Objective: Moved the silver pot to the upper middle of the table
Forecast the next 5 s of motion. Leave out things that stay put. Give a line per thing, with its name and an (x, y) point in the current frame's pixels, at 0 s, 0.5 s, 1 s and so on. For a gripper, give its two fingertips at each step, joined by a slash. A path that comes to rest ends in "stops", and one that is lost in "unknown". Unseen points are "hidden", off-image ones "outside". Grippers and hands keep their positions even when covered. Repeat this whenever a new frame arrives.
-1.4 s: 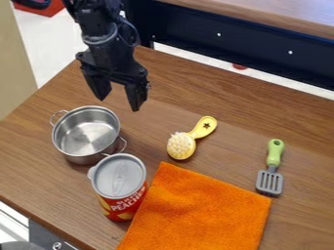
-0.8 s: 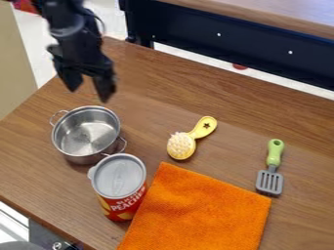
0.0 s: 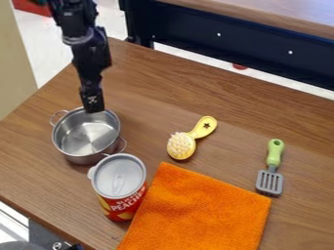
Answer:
silver pot: (87, 135) (87, 135) (88, 134) (89, 118) (97, 97) (116, 68) (162, 58) (202, 72) (231, 89) (229, 90) (228, 91)
black robot gripper: (92, 88)/(94, 111) (97, 101)/(98, 125) (103, 118)/(101, 127) (91, 105)/(92, 111) (85, 91)/(88, 93) (90, 75)/(93, 75) (127, 71)/(131, 70) (169, 85)/(173, 84) (199, 101)/(205, 99) (183, 92)/(202, 87) (167, 83)/(198, 76)

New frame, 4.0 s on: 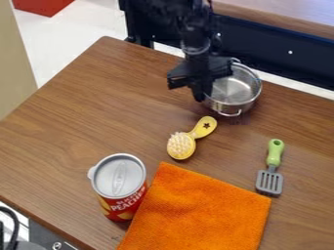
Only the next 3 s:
black robot gripper: (199, 101)/(205, 99) (183, 92)/(202, 87) (167, 83)/(198, 76) (133, 79)/(169, 77) (93, 80)/(124, 89) (86, 79)/(116, 90) (92, 76)/(124, 87)

